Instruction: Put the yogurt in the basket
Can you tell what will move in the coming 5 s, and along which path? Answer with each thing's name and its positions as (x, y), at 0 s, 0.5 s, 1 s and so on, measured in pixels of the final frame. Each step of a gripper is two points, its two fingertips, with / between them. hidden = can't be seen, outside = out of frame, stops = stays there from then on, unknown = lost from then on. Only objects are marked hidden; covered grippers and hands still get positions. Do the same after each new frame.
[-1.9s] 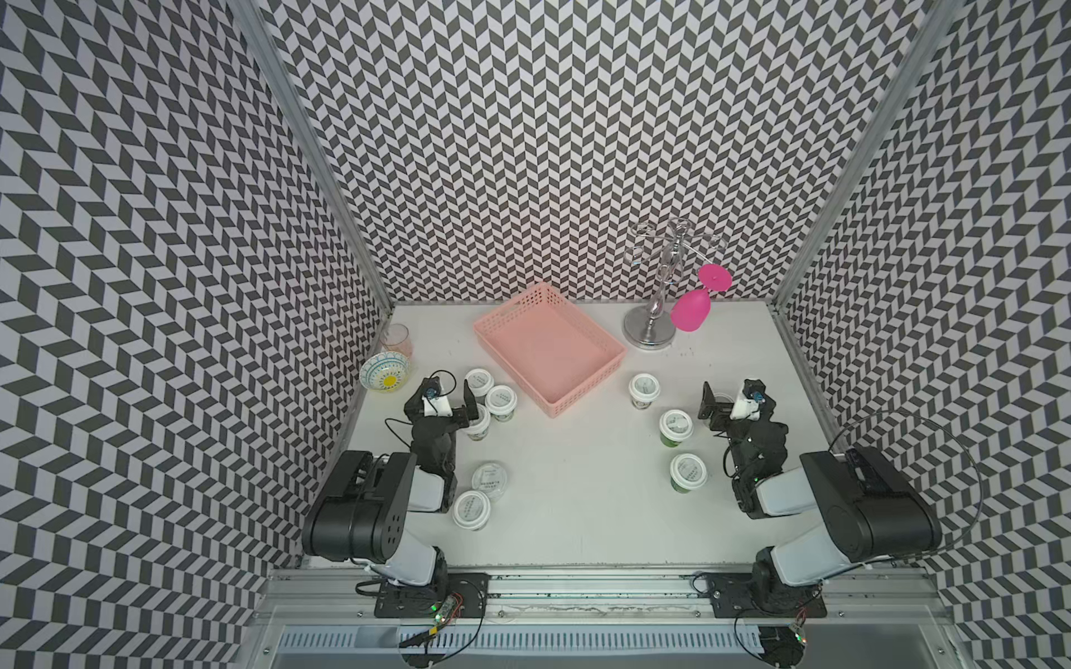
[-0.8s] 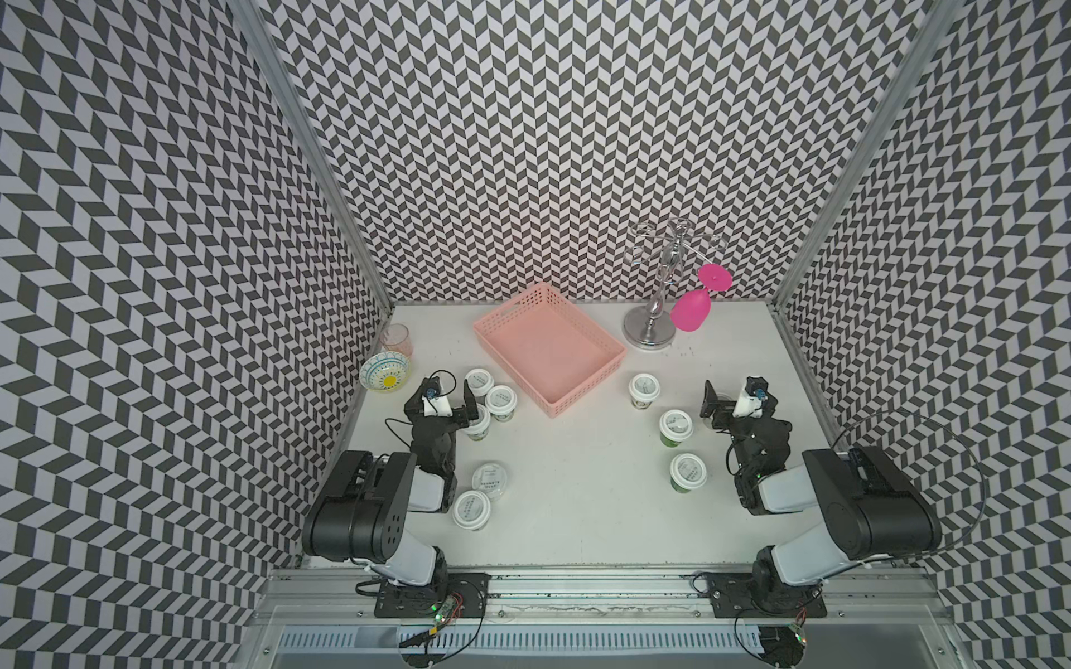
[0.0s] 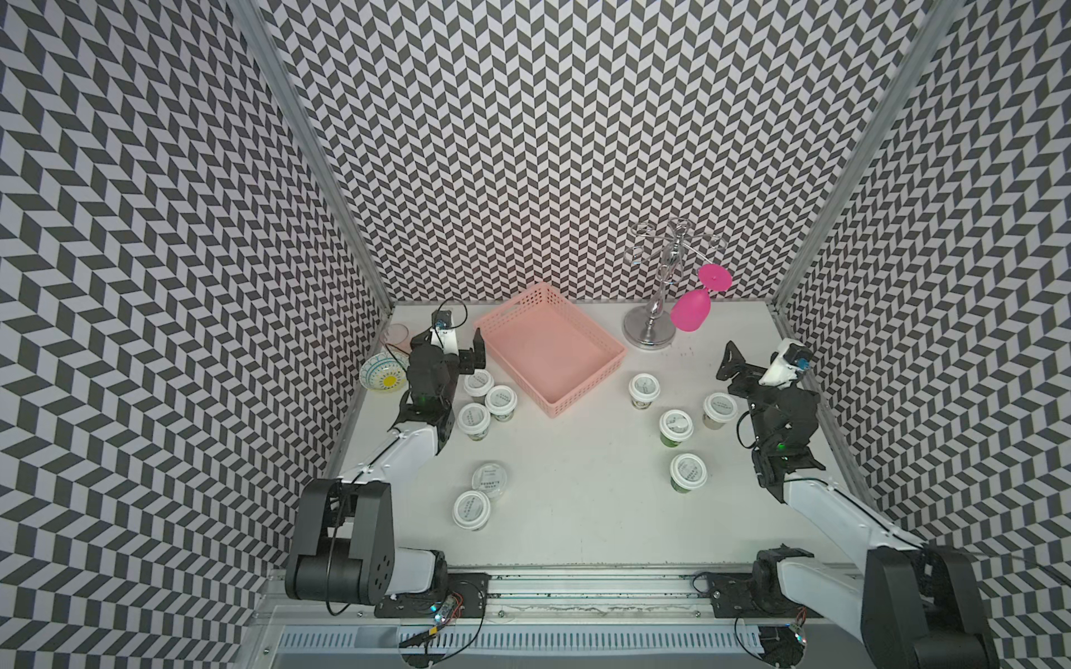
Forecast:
pink plastic basket: (549, 346) (549, 346) (549, 346) (549, 346) (549, 346) (549, 346) (547, 344) (551, 344) (563, 358) (569, 379) (573, 406)
robot's left gripper: (432, 329)/(476, 331) (446, 341)/(488, 345) (426, 342)/(468, 344) stops
robot's right gripper: (730, 343)/(772, 354) (726, 337)/(762, 350) (633, 337)/(666, 334) (590, 332)/(618, 324) (582, 332)/(604, 327) (580, 316)/(602, 310) (586, 328)/(594, 325) (595, 335)/(598, 334) (608, 350)/(610, 349) (614, 374)/(617, 373) (622, 400)/(625, 400)

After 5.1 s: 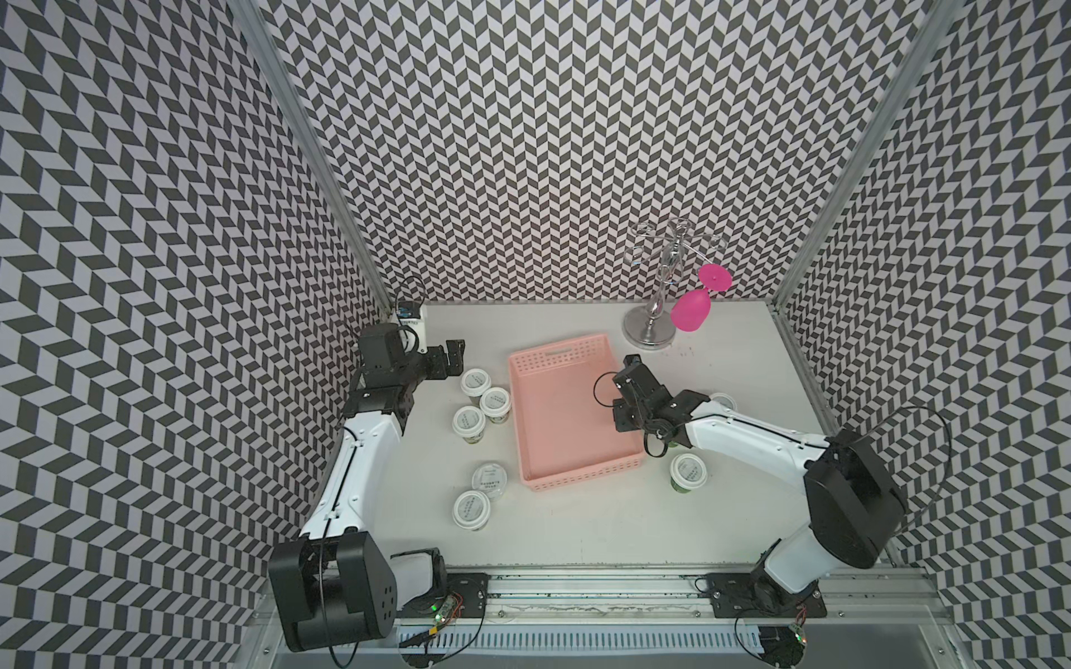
robot's right gripper: (625, 407)/(628, 407) (638, 426)/(641, 426) (629, 426)/(632, 426) (626, 425)/(641, 425) (636, 400)/(667, 398) (661, 403)/(705, 403) (655, 420)/(697, 418) (654, 425)/(692, 422) stops

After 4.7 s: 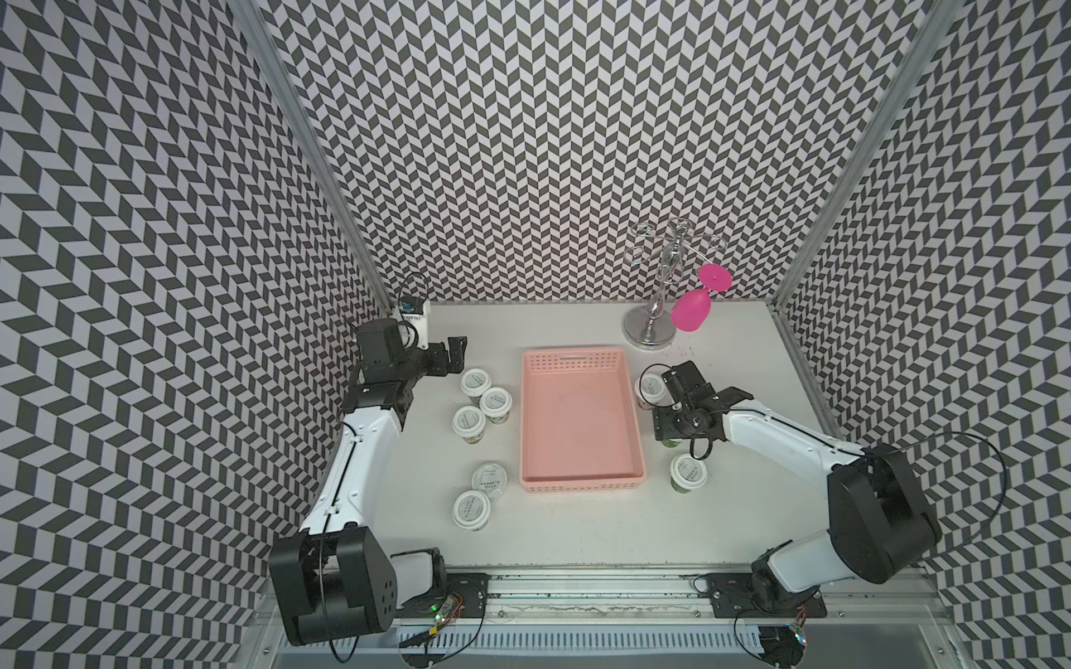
green yogurt cup with white lid: (674, 428) (672, 417) (670, 406) (666, 394) (635, 366) (605, 360) (601, 371) stops
robot's right gripper: (657, 426)/(690, 424) (658, 427)/(690, 425) (658, 414)/(691, 412) (650, 389)/(683, 386) (620, 362)/(651, 357) (591, 357)/(620, 350) (589, 371)/(616, 364) (588, 379)/(614, 371) (585, 379)/(617, 370) (586, 364)/(623, 354) (605, 363)/(645, 352)

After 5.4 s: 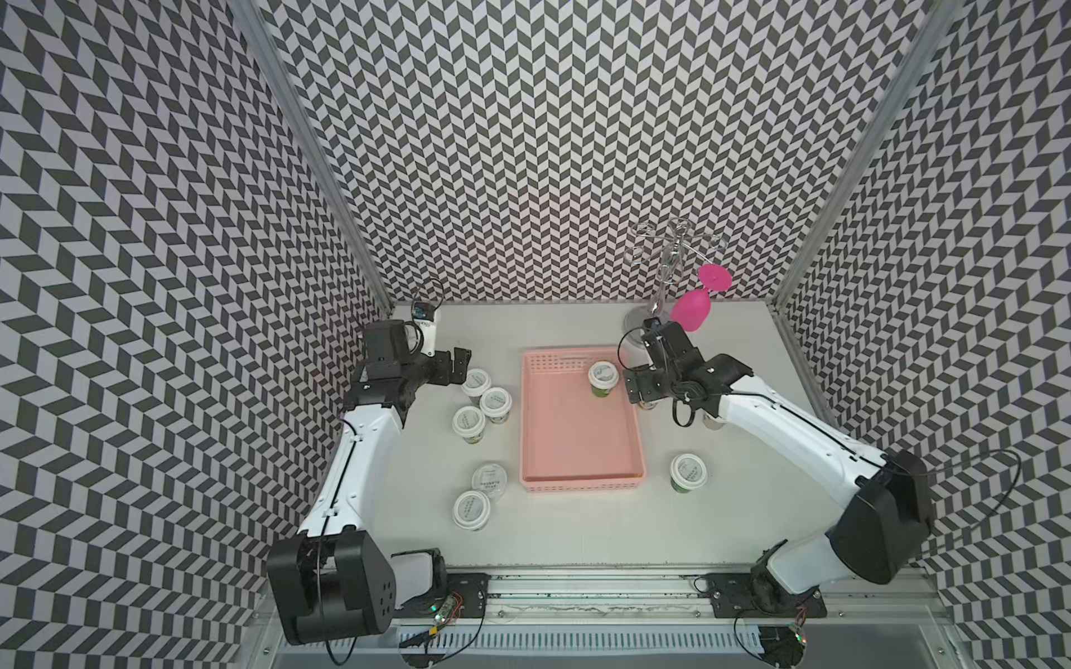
robot's left gripper: (428, 348)/(470, 353) (443, 360)/(483, 367) (452, 362)/(491, 369) (457, 369)/(495, 374) (458, 375)/(496, 380) (458, 380)/(496, 385) (460, 382)/(496, 387) (462, 384)/(494, 389) (464, 385)/(493, 389) (462, 380)/(492, 385) (462, 359)/(492, 364)
robot's right gripper: (629, 381)/(671, 369) (652, 391)/(697, 382) (654, 395)/(699, 386) stops

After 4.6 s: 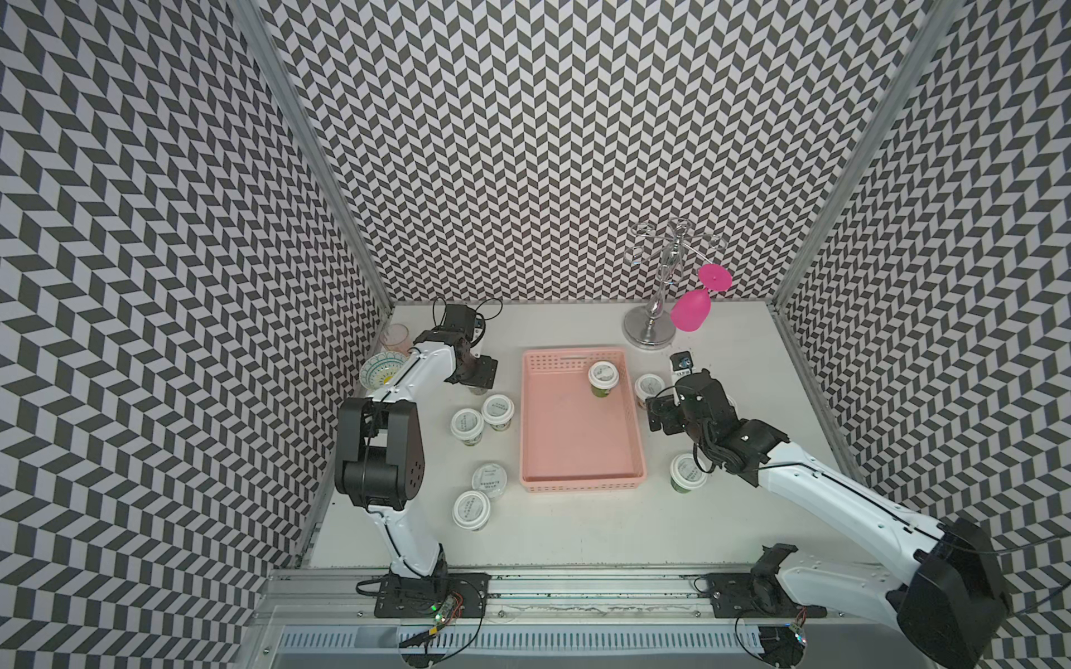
white-lidded yogurt cup: (477, 380) (492, 364) (509, 350) (545, 357) (555, 370) (563, 377) stops
robot's left gripper: (461, 374)/(491, 379) (466, 351)/(495, 357) (495, 338)/(523, 348) (533, 345)/(559, 358) (542, 361)/(566, 375) (553, 369)/(575, 383) (555, 374)/(578, 388) (553, 372)/(581, 390) (551, 367)/(583, 387) (542, 358)/(575, 379) (490, 350)/(528, 366)

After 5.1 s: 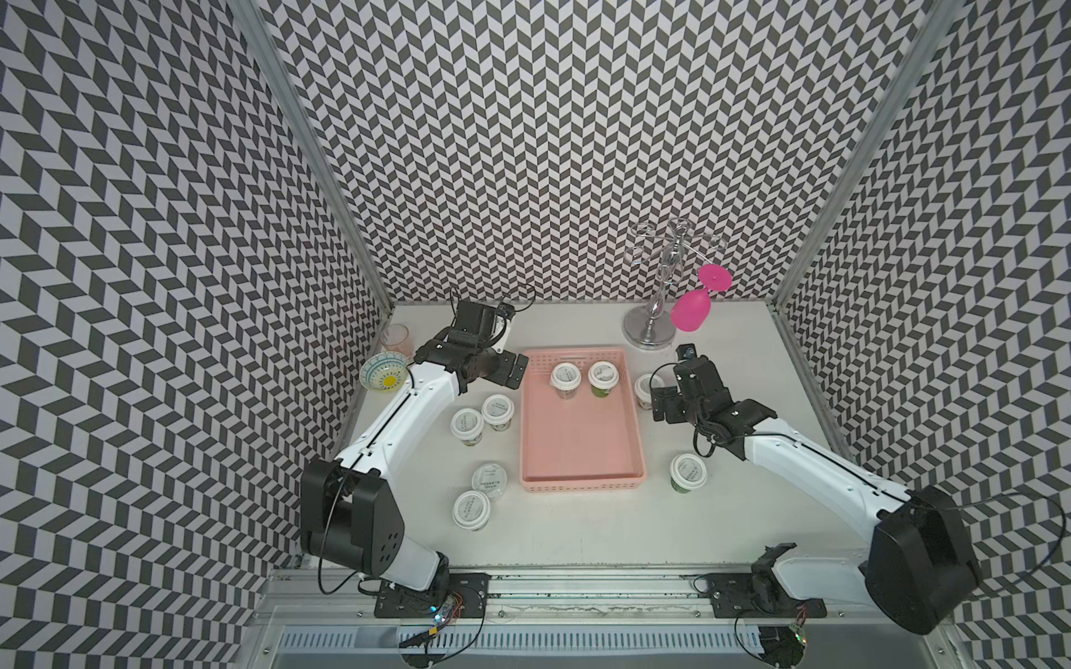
robot's right gripper: (655, 396)/(698, 390) (645, 386)/(688, 383) (639, 380)/(678, 379) stops

